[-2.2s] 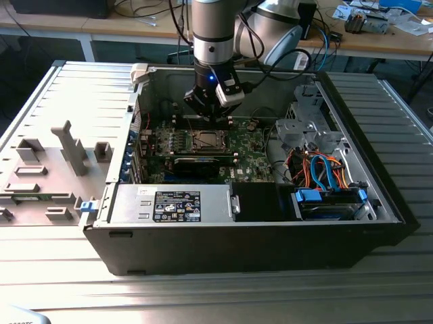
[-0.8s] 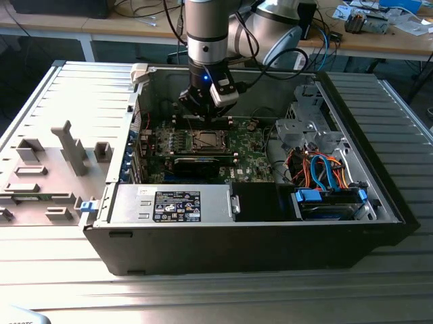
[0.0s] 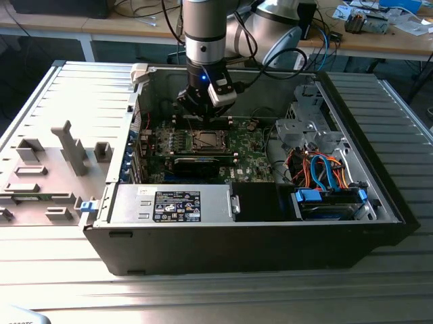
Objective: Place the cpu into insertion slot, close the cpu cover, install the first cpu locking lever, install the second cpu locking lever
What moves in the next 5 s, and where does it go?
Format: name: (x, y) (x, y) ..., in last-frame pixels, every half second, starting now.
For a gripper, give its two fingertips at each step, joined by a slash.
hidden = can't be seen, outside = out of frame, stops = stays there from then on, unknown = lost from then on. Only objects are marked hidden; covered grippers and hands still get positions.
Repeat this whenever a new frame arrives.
gripper: (207, 128)/(207, 128) (206, 128)/(206, 128) (206, 128)/(206, 128) (206, 128)/(205, 128) (205, 128)/(205, 128) (204, 128)/(203, 128) (198, 128)/(198, 128) stops

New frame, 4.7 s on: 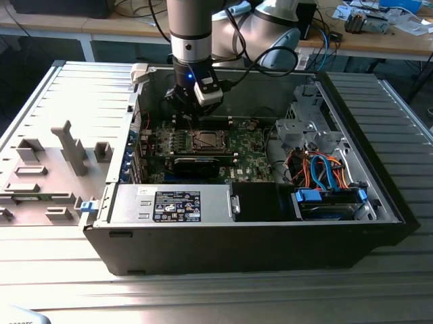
gripper: (197, 127)/(196, 127) (196, 127)/(196, 127) (196, 127)/(195, 127) (195, 127)/(195, 127) (194, 127)/(194, 127) (191, 126)/(191, 126) (188, 123)/(188, 123) (184, 122)/(184, 122) (181, 122)/(181, 122) (181, 120)/(180, 120) (180, 117)/(180, 117)

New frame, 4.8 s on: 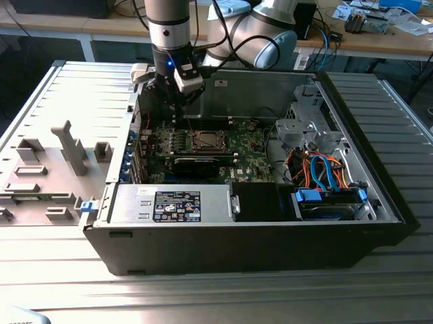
gripper: (180, 118)/(180, 118) (180, 115)/(180, 115) (181, 115)/(181, 115) (185, 115)/(185, 115) (187, 115)/(186, 115) (187, 115)/(187, 115) stops

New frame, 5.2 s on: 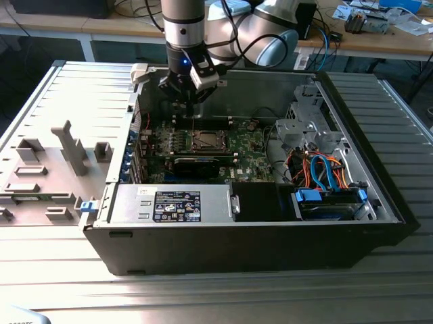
metal CPU locking lever: (194, 123) (196, 123) (199, 123) (201, 123) (204, 123) stops
gripper: (191, 115)/(190, 115) (191, 115)/(191, 115) (192, 117)/(192, 117) (192, 117)/(192, 117) (192, 118)/(192, 118) (193, 118)/(192, 118) (193, 119)/(193, 119) (193, 120)/(193, 120) (194, 121)/(193, 121) (196, 122)/(195, 122) (197, 123)/(197, 123)

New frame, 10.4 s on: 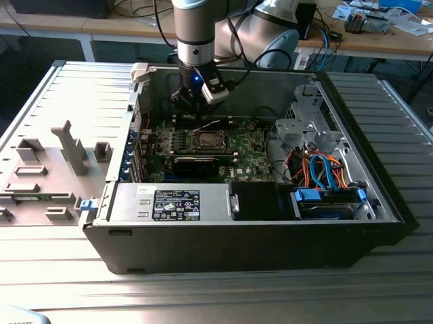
gripper: (199, 125)/(199, 125) (199, 127)/(199, 127) (199, 127)/(199, 127) (201, 127)/(201, 127) (204, 127)/(203, 127) (204, 128)/(203, 128) (205, 129)/(205, 129) (207, 129)/(207, 129) (210, 129)/(209, 129) (212, 130)/(212, 130) (215, 129)/(215, 129)

